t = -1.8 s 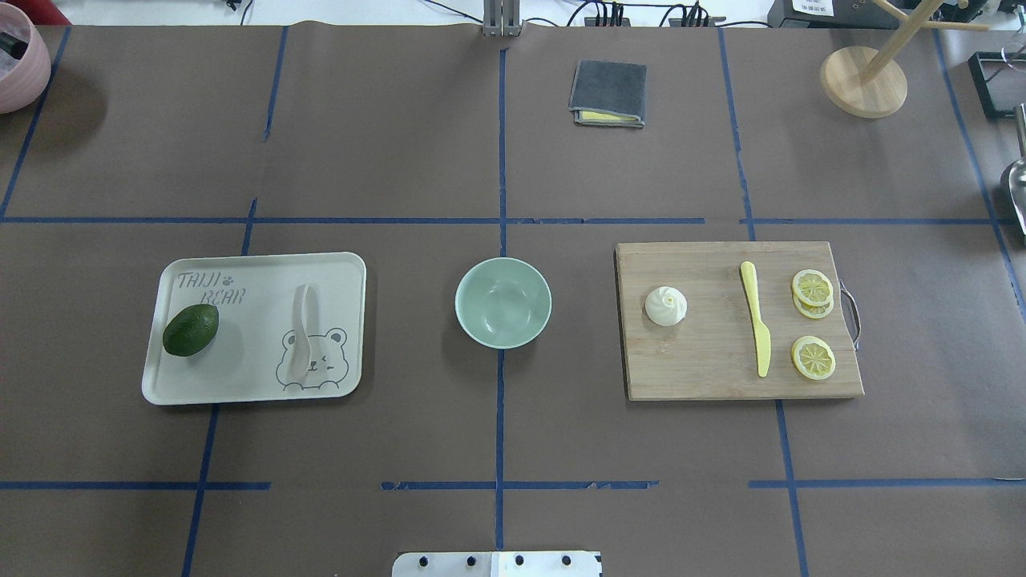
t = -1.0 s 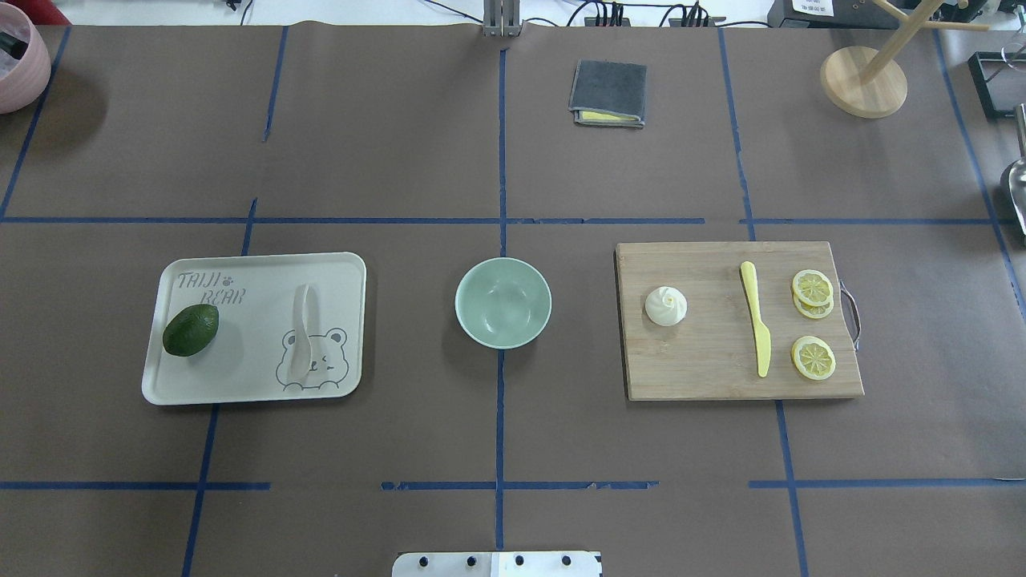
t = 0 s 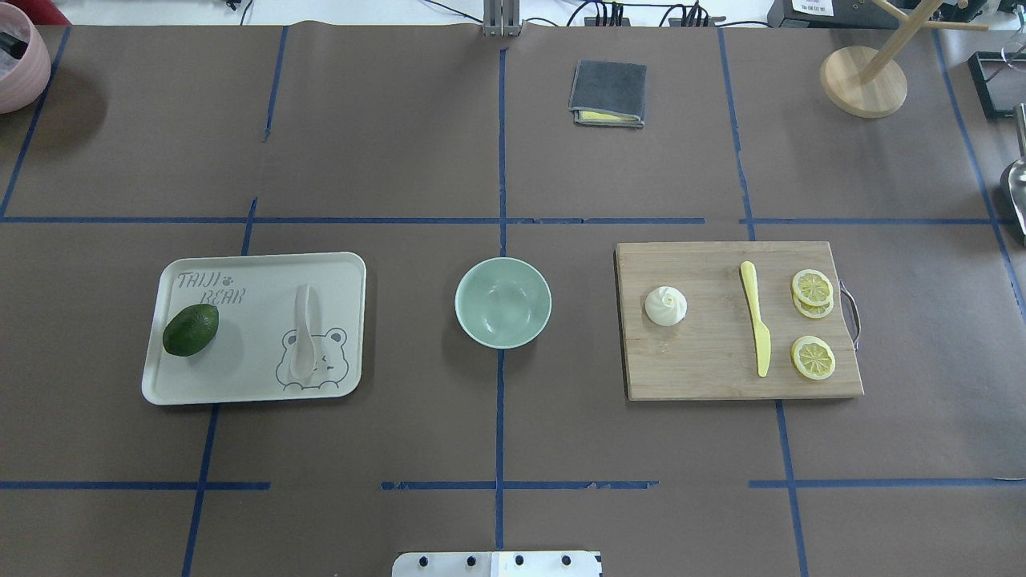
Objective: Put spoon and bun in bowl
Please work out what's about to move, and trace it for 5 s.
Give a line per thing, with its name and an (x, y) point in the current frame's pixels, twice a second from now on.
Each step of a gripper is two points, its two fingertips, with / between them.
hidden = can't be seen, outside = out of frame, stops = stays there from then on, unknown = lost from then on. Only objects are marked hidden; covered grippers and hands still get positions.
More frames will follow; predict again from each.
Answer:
white ceramic spoon: (303, 337) (303, 337) (303, 337) (303, 337) (303, 337) (303, 336) (304, 333) (304, 330) (351, 300) (434, 264) (492, 272)
robot's left gripper: outside outside/(48, 156) (153, 225)/(212, 241) (256, 287)/(312, 287) (278, 310)/(326, 310) (280, 320)/(327, 320) (280, 322)/(325, 322) (303, 320)/(314, 320) (336, 290)/(347, 288) (433, 238)/(443, 231) (472, 253)/(485, 244)

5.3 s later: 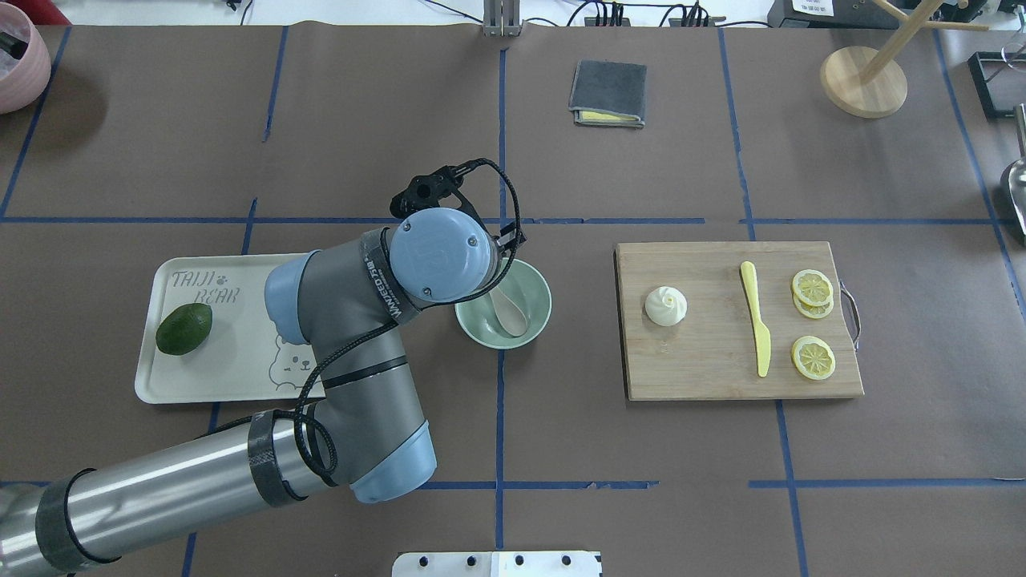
white steamed bun: (665, 306) (665, 306) (665, 306) (665, 306) (665, 306) (665, 306) (665, 306) (665, 306) (603, 287) hidden (508, 319)
robot's left gripper: (471, 266)/(494, 252) (402, 266)/(464, 255) (220, 161)/(280, 187) outside outside outside stops
robot's right gripper: outside outside outside (873, 174)/(930, 160) (756, 210)/(816, 199) (695, 273)/(754, 261) (643, 316)/(691, 307) (655, 318)/(675, 315) (620, 295)/(626, 294) (531, 304)/(540, 303) (508, 299)/(539, 296)

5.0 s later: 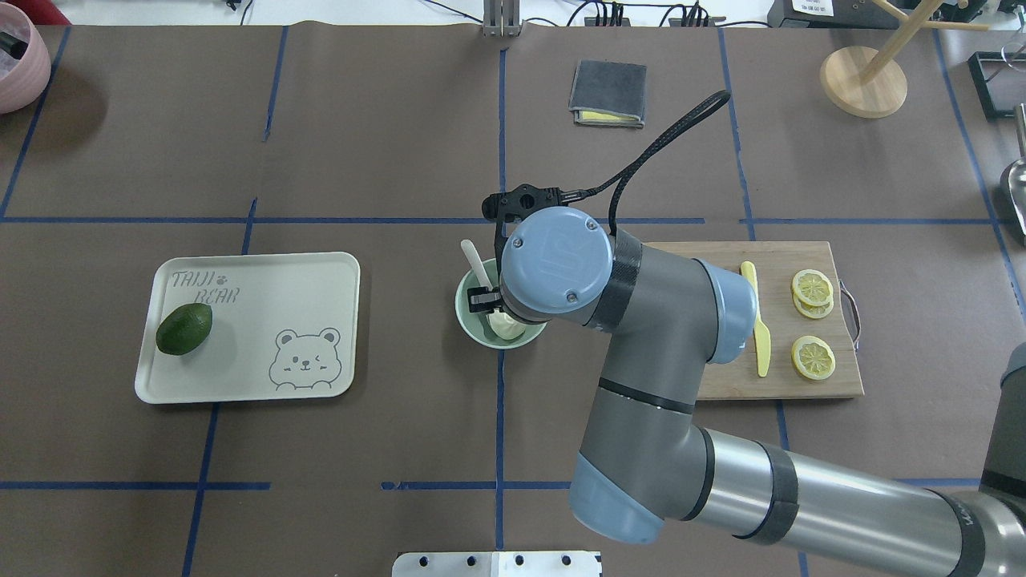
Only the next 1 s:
robot's right gripper: (507, 301)/(538, 298) (598, 209)/(662, 198) (871, 138)/(929, 115)

